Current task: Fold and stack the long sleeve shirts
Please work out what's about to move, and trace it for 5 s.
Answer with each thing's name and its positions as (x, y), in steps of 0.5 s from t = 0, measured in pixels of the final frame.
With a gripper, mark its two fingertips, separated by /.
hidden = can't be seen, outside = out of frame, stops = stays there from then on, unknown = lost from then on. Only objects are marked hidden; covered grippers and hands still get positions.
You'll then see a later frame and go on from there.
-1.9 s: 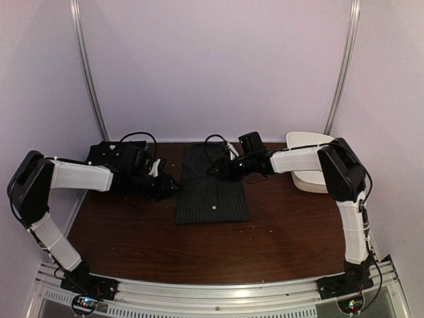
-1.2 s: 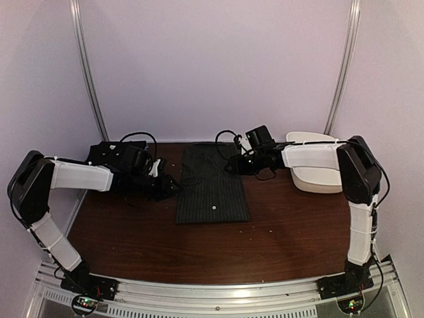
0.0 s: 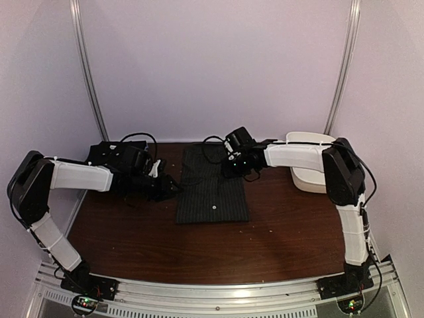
dark pinstriped shirt: (212, 184) (212, 184) (212, 184) (212, 184) (212, 184) (212, 184) (212, 184) (212, 186) (212, 199) (211, 208) (212, 195)
robot's left gripper: (176, 195)/(183, 191) (174, 198)/(181, 194) (171, 206)/(178, 202) (170, 216)/(178, 212) (167, 225)/(175, 222) (170, 225)/(177, 222) (175, 222)/(181, 220) (179, 223)/(180, 223) (176, 238)/(176, 238) (169, 250)/(169, 250) (177, 190)/(177, 189)
robot's right gripper: (222, 173)/(230, 172) (217, 182)/(223, 181) (217, 184)/(226, 183) (238, 197)/(248, 196) (247, 216)/(257, 216) (242, 218)/(251, 218) (242, 218)/(249, 219) (246, 220)/(246, 220) (250, 237)/(250, 237) (251, 249)/(251, 249) (239, 178)/(239, 178)

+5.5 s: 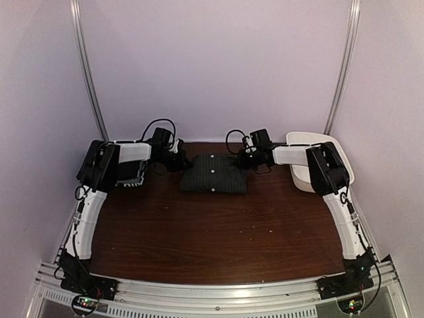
dark pinstriped shirt: (214, 174) (219, 203) (215, 234) (216, 226) (220, 223) (223, 217) (230, 217) (234, 217) (234, 217) stops
robot's left gripper: (193, 167)/(193, 167) (187, 201)/(187, 201) (178, 216)/(178, 216) (182, 203)/(182, 203) (186, 199)/(186, 199) (195, 190)/(195, 190) (199, 185)/(203, 184) (190, 182)/(196, 181) (197, 215)/(201, 215) (203, 235)/(207, 234) (204, 213)/(209, 212)
robot's right gripper: (235, 163)/(235, 163) (235, 190)/(235, 190) (238, 202)/(238, 202) (247, 196)/(247, 196) (252, 199)/(252, 199) (262, 198)/(262, 198) (271, 203)/(272, 203) (264, 181)/(274, 182) (224, 187)/(232, 186) (217, 194)/(225, 192) (216, 178)/(228, 175)

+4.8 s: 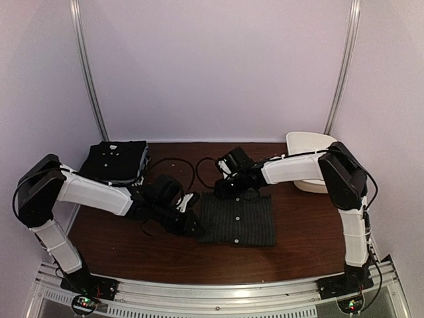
robot's left gripper: (200, 233)/(204, 232) (210, 196)/(214, 195) (207, 197)/(211, 196) (208, 196)/(211, 195) (208, 195)/(212, 195) (209, 194)/(213, 193) (205, 186)/(212, 185) (191, 195)/(199, 193) (193, 213)/(201, 210) (197, 219)/(206, 217) (204, 219)/(205, 218)
robot's right gripper: (215, 194)/(225, 191) (228, 180)/(237, 178) (251, 194)/(258, 193) (258, 190)/(266, 190) (227, 212)/(237, 208) (223, 238)/(236, 231) (236, 207)/(248, 203) (257, 199)/(265, 199) (259, 201)/(268, 201) (259, 194)/(268, 194) (260, 196)/(269, 196)

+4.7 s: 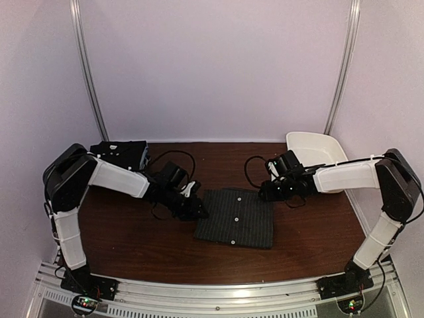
dark pinstriped shirt: (236, 218) (233, 217) (206, 213) (179, 205) (164, 189) (164, 189) (166, 190) (174, 195) (218, 219) stops
robot's left gripper: (201, 219)/(208, 217) (202, 217)/(202, 217) (174, 207)/(174, 207) (152, 196)/(153, 196) (157, 167)/(157, 167) (166, 168)/(166, 168) (168, 169)/(168, 169) (173, 171)/(174, 171) (253, 210)/(261, 210) (211, 187)/(220, 185) (183, 199)/(193, 197)
robot's right gripper: (259, 194)/(269, 194) (260, 196)/(269, 196) (235, 202)/(244, 200) (203, 212)/(211, 211) (175, 211)/(181, 211) (169, 209)/(175, 210) (175, 199)/(181, 201) (198, 169)/(203, 171) (254, 145)/(264, 150) (261, 188)/(274, 191) (253, 215)/(267, 216)

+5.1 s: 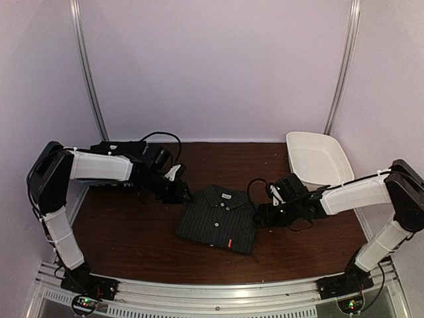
dark pinstriped shirt: (219, 219) (219, 219) (217, 217) (215, 213) (226, 213) stops
robot's left gripper: (183, 202)/(193, 200) (185, 210)/(195, 209) (196, 208)/(196, 208) (192, 199)/(198, 199) (186, 198)/(194, 198) (198, 193)/(202, 193) (201, 200)/(205, 199) (174, 176)/(182, 174) (124, 191)/(133, 184) (129, 195)/(135, 188) (135, 187)/(141, 181)
robot's right gripper: (252, 220)/(267, 221) (247, 219)/(260, 220) (248, 216)/(250, 216) (242, 205)/(242, 205) (258, 203)/(268, 202) (239, 204)/(245, 203) (247, 229)/(253, 228) (241, 194)/(252, 194) (247, 171)/(263, 171) (262, 161)/(279, 163) (268, 158)/(285, 160)

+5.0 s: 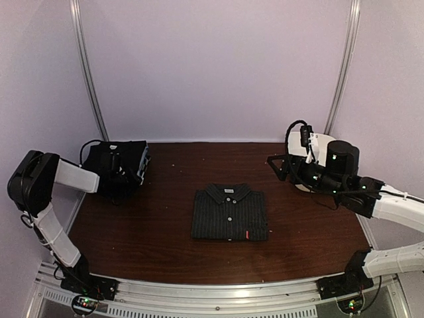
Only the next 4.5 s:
stack of folded shirts: (115, 164) (115, 163) (115, 162) (117, 165) (124, 173) (134, 183) (142, 189) (149, 192) stops
robot's left gripper: (134, 185)/(141, 179) (131, 186)/(139, 182) (135, 182)/(138, 181) (134, 183)/(135, 183) (140, 197)/(141, 197) (156, 208)/(157, 208) (168, 214)/(169, 213) (175, 218)/(177, 218) (190, 222)/(197, 220) (192, 204)/(202, 202)
robot's right gripper: (268, 159)/(285, 160) (269, 161)/(286, 162) (269, 163)/(286, 164) (268, 164)/(285, 165) (266, 168)/(283, 169) (265, 176)/(284, 177) (267, 187)/(286, 188) (266, 191)/(285, 193) (265, 197)/(284, 198) (263, 198)/(282, 200)

